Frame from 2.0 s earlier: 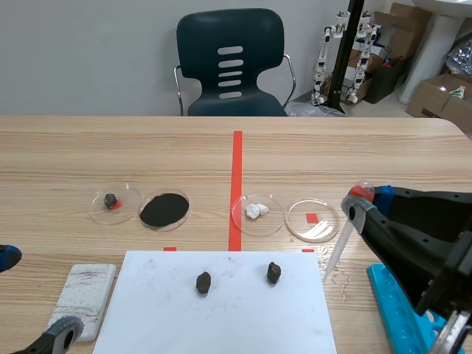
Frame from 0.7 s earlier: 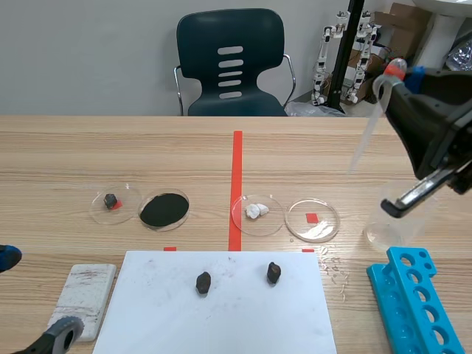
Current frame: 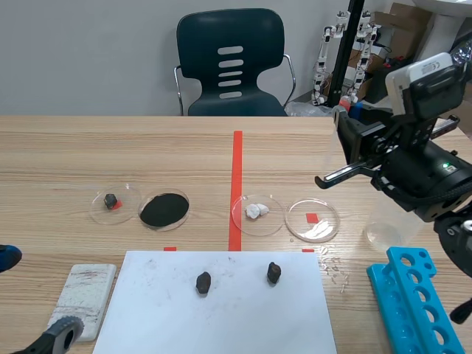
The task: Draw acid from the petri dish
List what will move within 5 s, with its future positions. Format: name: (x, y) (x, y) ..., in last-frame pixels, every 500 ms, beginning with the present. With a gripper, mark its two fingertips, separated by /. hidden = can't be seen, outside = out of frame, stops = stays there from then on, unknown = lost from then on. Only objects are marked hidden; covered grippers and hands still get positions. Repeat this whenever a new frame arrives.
clear plastic dropper with red band: (336, 131) (330, 161) (324, 176) (324, 178) (324, 180) stops
robot's right gripper: (343, 109)/(345, 109) (337, 140)/(338, 139) (330, 154)/(331, 153) (330, 156)/(332, 156) (331, 159)/(332, 159) stops

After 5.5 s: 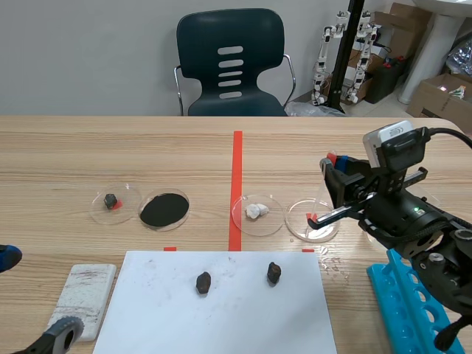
clear plastic dropper with red band: (324, 182) (324, 182) (326, 165) (352, 131) (373, 201) (389, 223) stops
robot's right gripper: (329, 162)/(333, 160) (329, 162)/(333, 160) (328, 153)/(332, 151) (356, 106)/(362, 103) (377, 177)/(383, 172) (394, 198)/(400, 192) stops

